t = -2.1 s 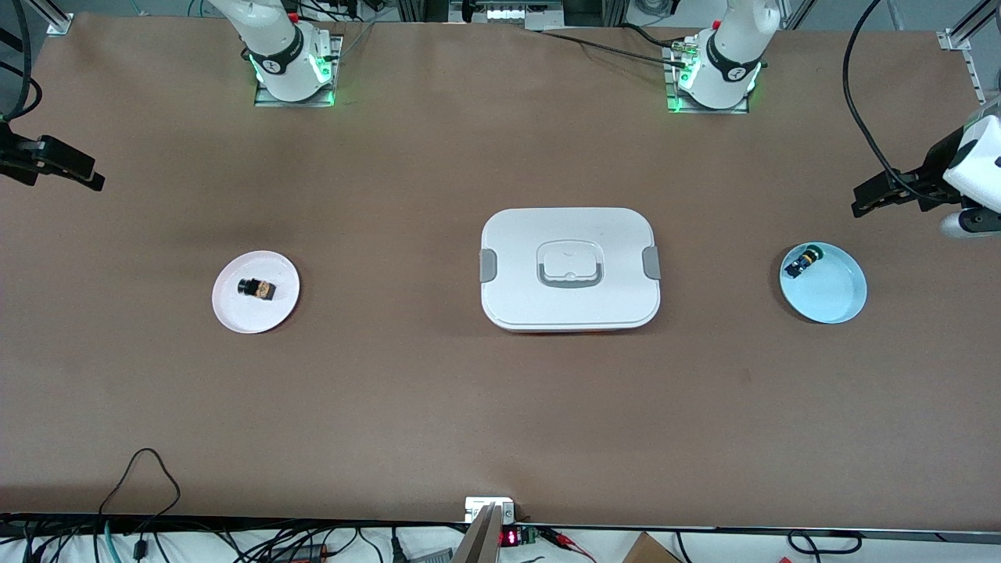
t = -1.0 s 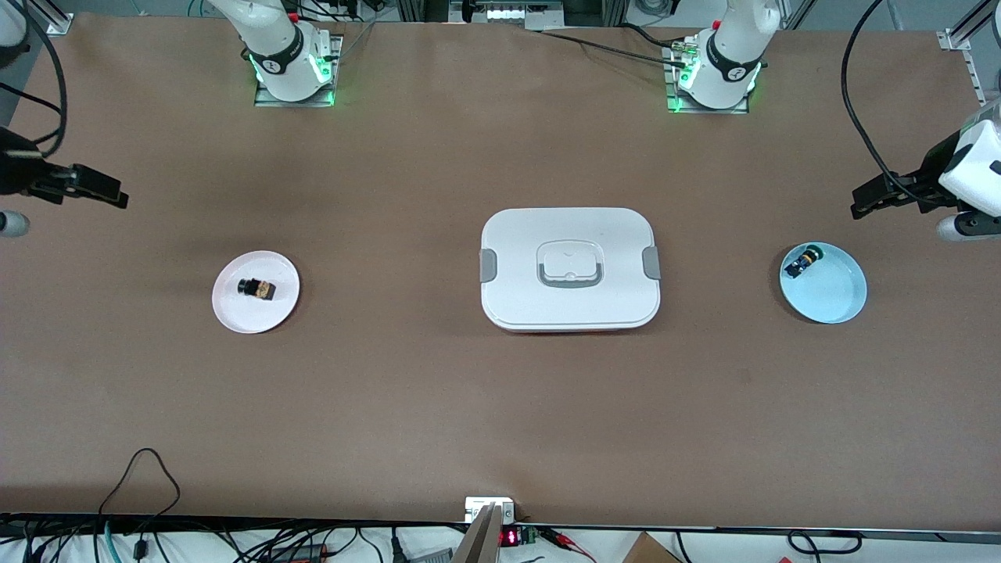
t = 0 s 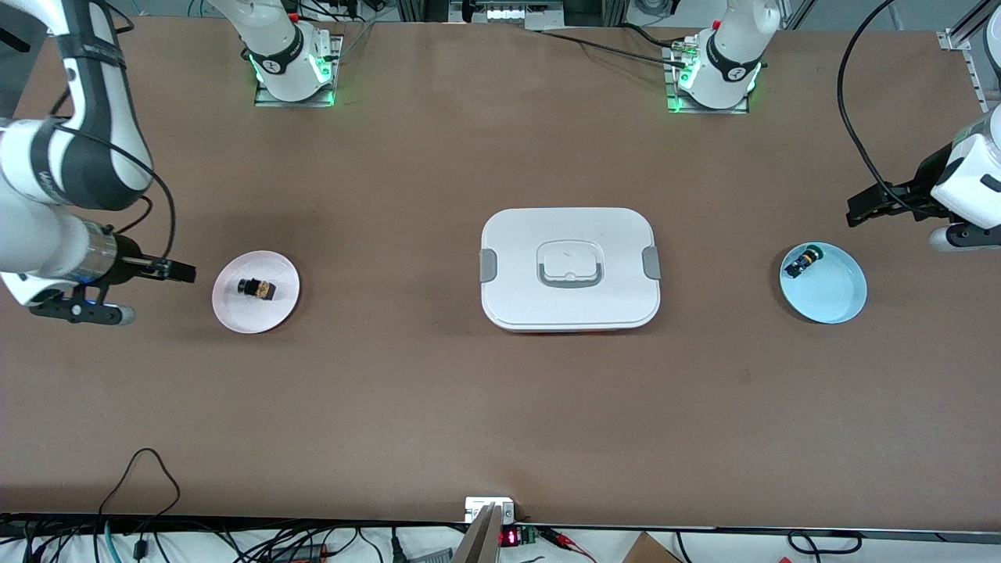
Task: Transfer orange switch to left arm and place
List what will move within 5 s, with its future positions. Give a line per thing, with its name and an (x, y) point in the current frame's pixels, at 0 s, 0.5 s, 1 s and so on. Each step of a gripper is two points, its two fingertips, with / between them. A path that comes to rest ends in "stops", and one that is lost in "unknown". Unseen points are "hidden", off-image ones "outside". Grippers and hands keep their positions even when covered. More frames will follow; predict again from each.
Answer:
orange and black switch: (256, 289) (256, 289) (256, 289) (256, 289) (256, 289) (256, 289) (257, 289) (259, 289) (261, 289) (266, 286) (276, 283)
robot's right gripper: (140, 269)/(190, 276) (175, 283)/(220, 289) (208, 281)/(249, 287) (225, 287)/(265, 292) (237, 291)/(276, 296) (233, 292)/(273, 297) (232, 284)/(271, 290) (234, 281)/(272, 288) (242, 283)/(272, 289) (240, 285)/(270, 287) (252, 287)/(286, 285)

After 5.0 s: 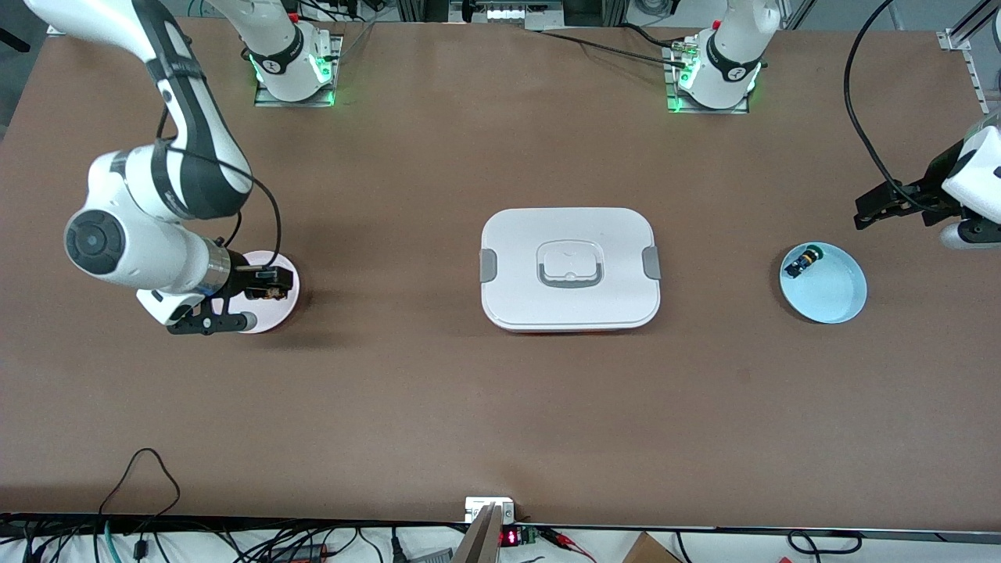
orange and black switch: (277, 283) (335, 244) (401, 216) (450, 195) (491, 192) (518, 193) (522, 191) (522, 191) (522, 190) (521, 188) (532, 199)
robot's left gripper: (859, 224)/(922, 221) (856, 225)/(919, 222) (804, 206)/(854, 207) (691, 188)/(706, 191) (607, 181)/(609, 181) (565, 186)/(563, 184) (525, 186)/(523, 178) (519, 189)/(517, 182) (512, 190)/(512, 187) (511, 189)/(511, 186) (519, 196)/(518, 193)
robot's right gripper: (253, 287)/(287, 285) (311, 260)/(346, 244) (388, 235)/(416, 200) (448, 217)/(458, 168) (521, 210)/(523, 157) (528, 220)/(529, 168) (534, 215)/(534, 163) (533, 216)/(533, 164) (533, 216)/(533, 165) (531, 220)/(531, 159) (524, 225)/(525, 156)

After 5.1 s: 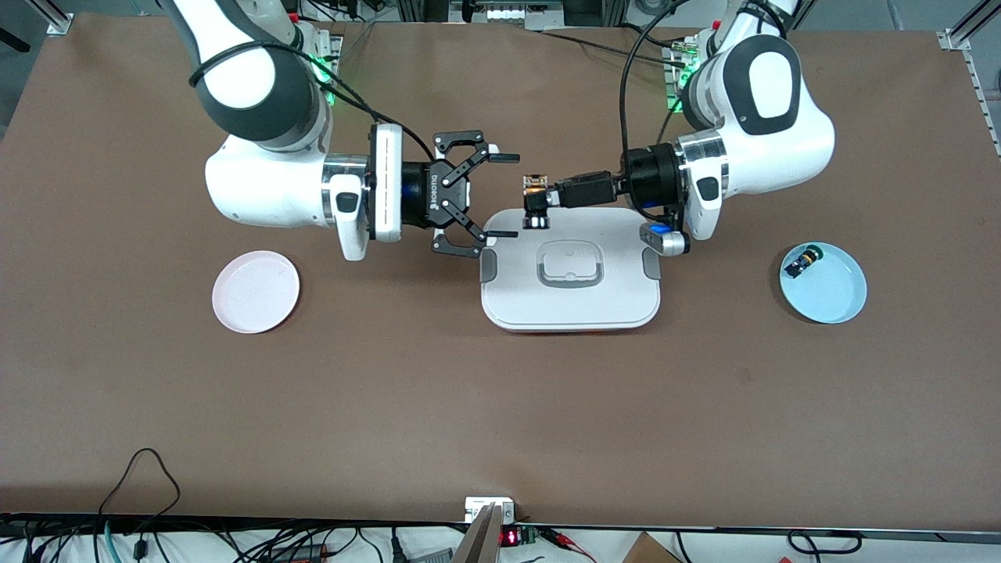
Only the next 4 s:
orange and black switch: (535, 202) (595, 225) (687, 242) (789, 259) (850, 275) (842, 284) stops
robot's left gripper: (525, 202)/(525, 199) (579, 222)/(587, 222) (675, 243)/(689, 241) (783, 254)/(801, 251) (847, 278)/(867, 277) (833, 283)/(852, 282) (830, 288)/(853, 287) (841, 299)/(883, 298) (841, 285)/(897, 291)
robot's right gripper: (518, 229)/(520, 160) (448, 246)/(443, 177) (377, 243)/(366, 184) (326, 251)/(327, 201) (257, 253)/(282, 224) (204, 242)/(248, 235) (128, 228)/(188, 230) (44, 228)/(109, 238) (46, 211)/(111, 217)

